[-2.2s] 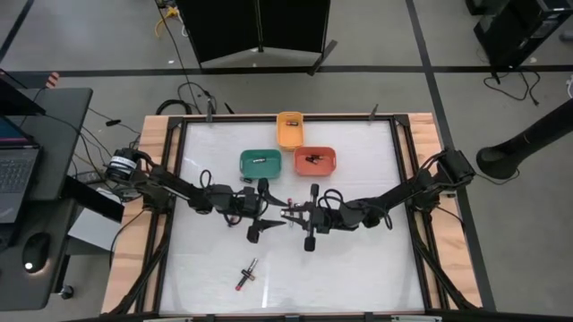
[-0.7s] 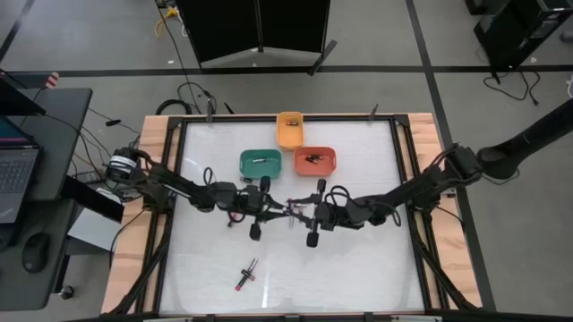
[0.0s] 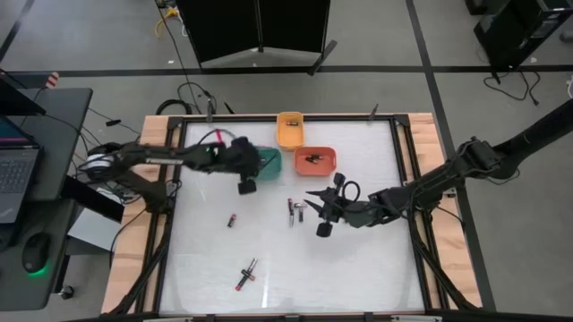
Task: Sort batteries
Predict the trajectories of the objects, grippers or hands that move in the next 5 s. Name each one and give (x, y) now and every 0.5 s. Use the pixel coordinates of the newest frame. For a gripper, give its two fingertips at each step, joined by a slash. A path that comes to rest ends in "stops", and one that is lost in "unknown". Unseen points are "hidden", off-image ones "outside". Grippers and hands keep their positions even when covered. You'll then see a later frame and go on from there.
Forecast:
black battery: hidden (246, 180) (245, 184) (242, 189) (240, 191) hidden (242, 189) (243, 186) (245, 182) stops
robot's left gripper: (259, 165)/(259, 167) (260, 160)/(260, 162) (258, 158)/(259, 162) (262, 153)/(262, 157) (255, 170)/(255, 171) (239, 210)/(240, 212) (225, 214)/(231, 220) (226, 217)/(233, 224) (231, 222)/(232, 224) (243, 211)/(244, 213) (262, 169)/(263, 171)

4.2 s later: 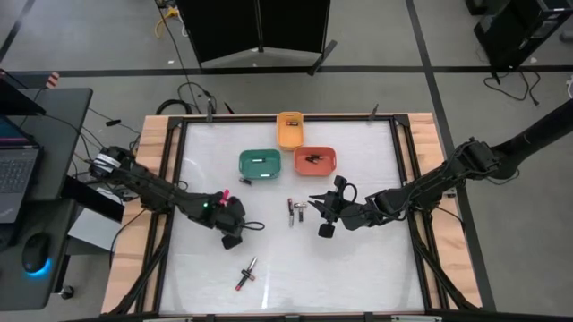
robot's left gripper: (236, 220)/(236, 222) (252, 198)/(253, 201) (266, 148)/(267, 150) (288, 136)/(289, 138) (289, 135)/(289, 137) (289, 135)/(289, 137) (286, 137)/(287, 138) (285, 136)/(286, 138) (288, 129)/(290, 132) (286, 127)/(288, 132) (291, 110)/(291, 110)

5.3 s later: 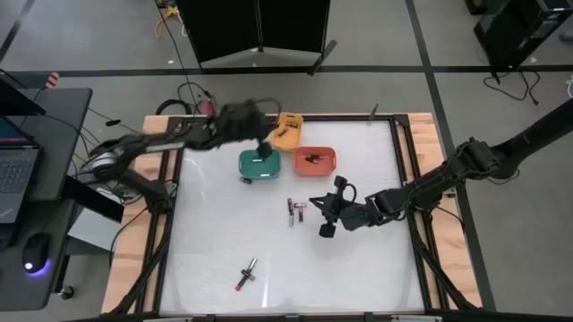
silver and black battery: (300, 206) (300, 206) (300, 206) (300, 206) (300, 206) (300, 206) (295, 196) (291, 187) (286, 177) hidden hidden
black and copper battery: (301, 216) (301, 216) (301, 216) (301, 216) (301, 216) (301, 216) (304, 215) (307, 214) (310, 213) (313, 211) (320, 209)
robot's left gripper: (278, 127)/(279, 127) (259, 172)/(259, 172) (253, 192)/(253, 192) stops
robot's right gripper: (310, 200)/(310, 199) (304, 206)/(304, 205) (301, 211)/(301, 205) (302, 208)/(302, 199) (304, 206)/(304, 198) (303, 208)/(303, 201) (303, 205)/(303, 202) (304, 201)/(304, 198) (285, 180)/(286, 177) (266, 164)/(267, 161) (260, 166)/(261, 163)

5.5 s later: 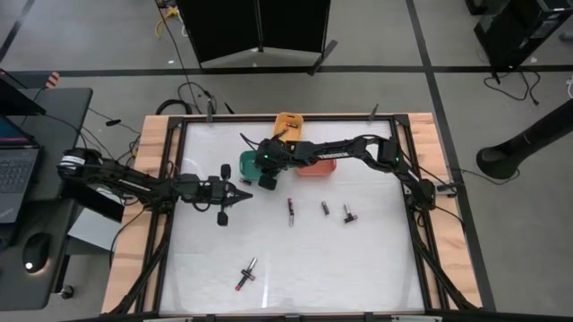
black battery: (245, 182) (245, 182) (245, 182) (245, 182) (245, 182) (246, 182) (248, 183) (252, 202) (286, 178) (313, 159) (310, 163)
black and copper battery: (325, 208) (333, 206) (341, 203) (342, 203) (342, 203) (342, 203) (342, 203) (342, 203) hidden hidden hidden
robot's left gripper: (252, 196)/(252, 196) (252, 199)/(252, 200) (241, 189)/(241, 189) (239, 177)/(241, 182) (240, 176)/(242, 184) (245, 177)/(246, 185) (244, 187)/(244, 189) (251, 202)/(251, 205) (282, 176)/(282, 178) (305, 161)/(305, 163) (305, 161)/(305, 163)
robot's right gripper: (261, 169)/(263, 165) (266, 163)/(267, 160) (299, 165)/(299, 165) (312, 173)/(312, 172) (311, 173)/(311, 173) (311, 173)/(311, 173) (311, 174)/(311, 173) (316, 177)/(316, 177) (332, 177)/(332, 177) stops

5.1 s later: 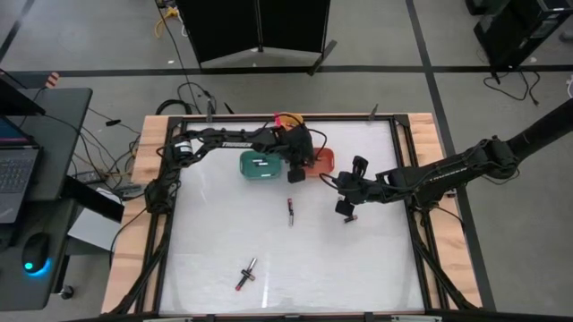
black battery: (310, 164) hidden (308, 165) (297, 166) stops
silver and black battery: hidden (349, 210) (349, 210) (349, 210) (349, 210) (354, 209) (364, 208) (378, 205) (392, 203) (404, 201) hidden
black and copper battery: (351, 219) (351, 219) (351, 219) (351, 219) (351, 219) (351, 219) (350, 218) (348, 212) (344, 204) (339, 195) (336, 186)
robot's left gripper: (305, 161)/(305, 163) (310, 154)/(311, 159) (307, 154)/(307, 155) (274, 177)/(274, 177) (259, 188)/(259, 188) stops
robot's right gripper: (333, 182)/(333, 181) (332, 179)/(333, 177) (328, 177)/(328, 177) (325, 190)/(326, 189) (338, 197)/(341, 194) (339, 200)/(343, 196) (335, 199)/(337, 197) (312, 164)/(313, 161) (310, 163)/(312, 160) (309, 163)/(312, 158) (315, 165)/(317, 157)

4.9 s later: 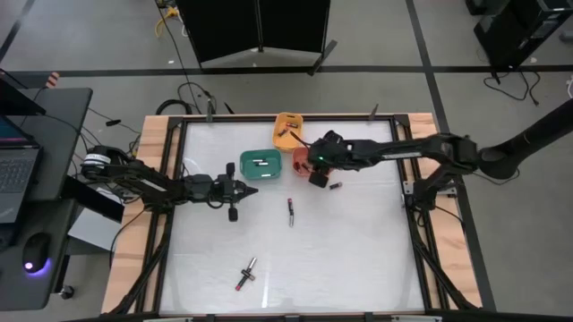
black and copper battery: (248, 275) (248, 275) (248, 275) (248, 275) hidden hidden hidden (251, 272) (257, 260) (269, 242) (283, 220)
robot's left gripper: (258, 190)/(259, 191) (258, 202)/(258, 203) (252, 230)/(252, 230) (248, 236)/(251, 241) (250, 254)/(254, 262) (251, 255)/(255, 263) (251, 254)/(255, 262) (253, 250)/(254, 252) (260, 201)/(260, 203) (268, 157)/(269, 159) (265, 164)/(266, 166)
robot's right gripper: (313, 163)/(316, 156) (318, 188)/(318, 187) (317, 197)/(317, 196) (317, 195)/(317, 195) (316, 199)/(316, 198) (316, 199)/(316, 199) (316, 199)/(316, 199) (317, 199)/(317, 199) (323, 198)/(323, 197) (320, 202)/(320, 202) (320, 203)/(320, 203)

